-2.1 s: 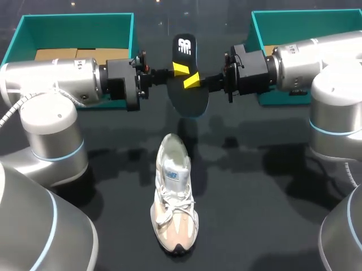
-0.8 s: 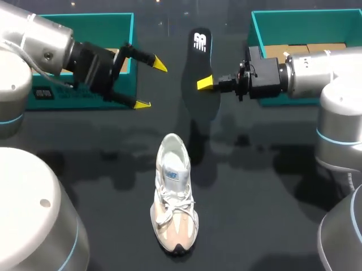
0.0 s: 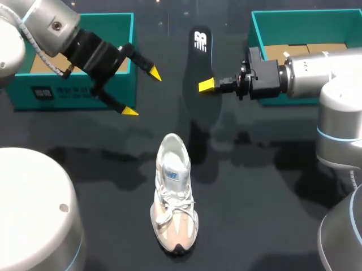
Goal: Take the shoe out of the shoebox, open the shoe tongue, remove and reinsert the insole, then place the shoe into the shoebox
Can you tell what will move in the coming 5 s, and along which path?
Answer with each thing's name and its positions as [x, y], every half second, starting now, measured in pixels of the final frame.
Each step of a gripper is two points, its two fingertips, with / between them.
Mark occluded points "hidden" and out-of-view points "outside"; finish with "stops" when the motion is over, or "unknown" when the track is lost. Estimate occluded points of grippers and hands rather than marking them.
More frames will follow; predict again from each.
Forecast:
black insole: [202, 79] [199, 89] [196, 93] [190, 96] [185, 99] [181, 99] [177, 102] [174, 104] [171, 106] [172, 114] [172, 121]
robot's left gripper: [157, 84]/[138, 114] [144, 104]/[130, 132] [145, 119]/[135, 146] [145, 129]/[136, 155] [150, 141]/[146, 168] [147, 146]/[144, 174] [149, 149]/[144, 176] [152, 151]/[147, 178] stops
robot's right gripper: [199, 90]/[199, 91] [197, 102]/[197, 103] [195, 106]/[195, 106] [185, 112]/[185, 112] [181, 115]/[181, 115] [178, 116]/[178, 116] [174, 119]/[174, 118] [170, 121]/[170, 121] [168, 124]/[168, 123] [166, 132]/[166, 131] [168, 140]/[168, 139]

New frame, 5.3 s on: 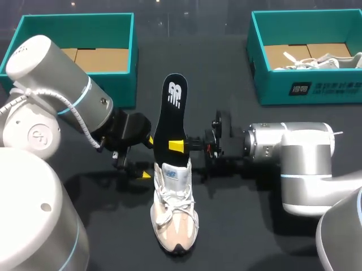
black insole: [172, 126] [172, 137] [170, 147] [170, 146] [172, 145] [173, 145] [173, 146] [176, 161] [175, 168] [175, 169] [176, 171]
robot's right gripper: [169, 147]/[169, 146] [170, 158]/[170, 157] [167, 169]/[168, 168] [165, 166]/[165, 165] [166, 164]/[166, 160] [164, 158]/[163, 153] [161, 144]/[161, 142] [167, 155]/[167, 155] [161, 165]/[161, 164] [158, 152]/[158, 149] [165, 149]/[165, 149]

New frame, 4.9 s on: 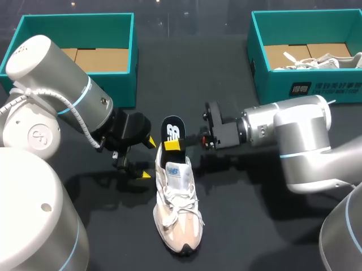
black insole: [176, 169] [176, 177] [177, 184] [178, 186] [178, 193] stops
robot's left gripper: [152, 150]/[148, 177] [152, 150]/[148, 177] [152, 150]/[148, 177] [152, 150]/[148, 177] [152, 150]/[148, 177] [152, 150]/[148, 177] [152, 150]/[148, 177] [152, 150]/[148, 177] [152, 148]/[147, 175] [147, 141]/[138, 168] [133, 133]/[120, 158]
robot's right gripper: [164, 147]/[164, 147] [162, 165]/[162, 165] [159, 159]/[159, 156] [167, 153]/[167, 153] [164, 166]/[164, 165] [163, 154]/[165, 151] [170, 159]/[170, 159] [162, 161]/[164, 160] [164, 150]/[168, 146] [174, 139]/[179, 136] [189, 122]/[194, 122]

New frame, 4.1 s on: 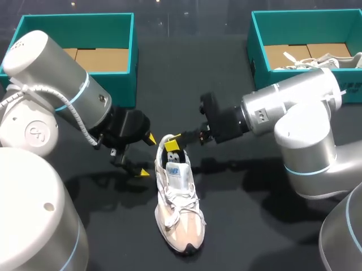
robot's left gripper: [152, 147]/[146, 175] [145, 141]/[136, 168] [130, 131]/[117, 156] [110, 111]/[94, 134] [101, 102]/[81, 123] [85, 92]/[60, 110] [80, 85]/[55, 102] [70, 78]/[45, 95] stops
robot's right gripper: [165, 149]/[169, 145] [176, 137]/[180, 134] [191, 121]/[196, 121] [198, 112]/[199, 112] [195, 109]/[195, 109] [175, 128]/[176, 128] [164, 132]/[164, 132] [169, 145]/[169, 145] [170, 150]/[170, 150] [170, 163]/[170, 163] [174, 160]/[174, 160]

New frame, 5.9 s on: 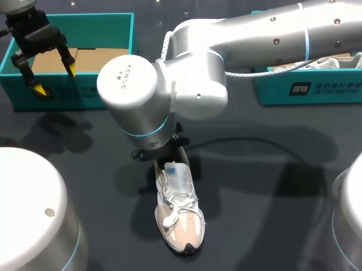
robot's right gripper: [167, 164]/[167, 164] [170, 171]/[170, 171] [172, 169]/[173, 169] [168, 173]/[178, 171] [166, 172]/[178, 170] [165, 171]/[179, 169] [164, 171]/[180, 169] [163, 174]/[184, 170] [160, 174]/[186, 170] stops

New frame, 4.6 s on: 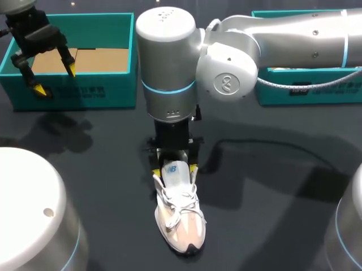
robot's right gripper: [160, 176]/[187, 172] [159, 176]/[188, 172] [161, 177]/[189, 173] [166, 185]/[189, 183] [176, 193]/[186, 192] [176, 183]/[182, 181] [171, 176]/[180, 174] [169, 175]/[179, 172] [166, 166]/[178, 160] [152, 152]/[172, 129] [156, 155]/[161, 124]

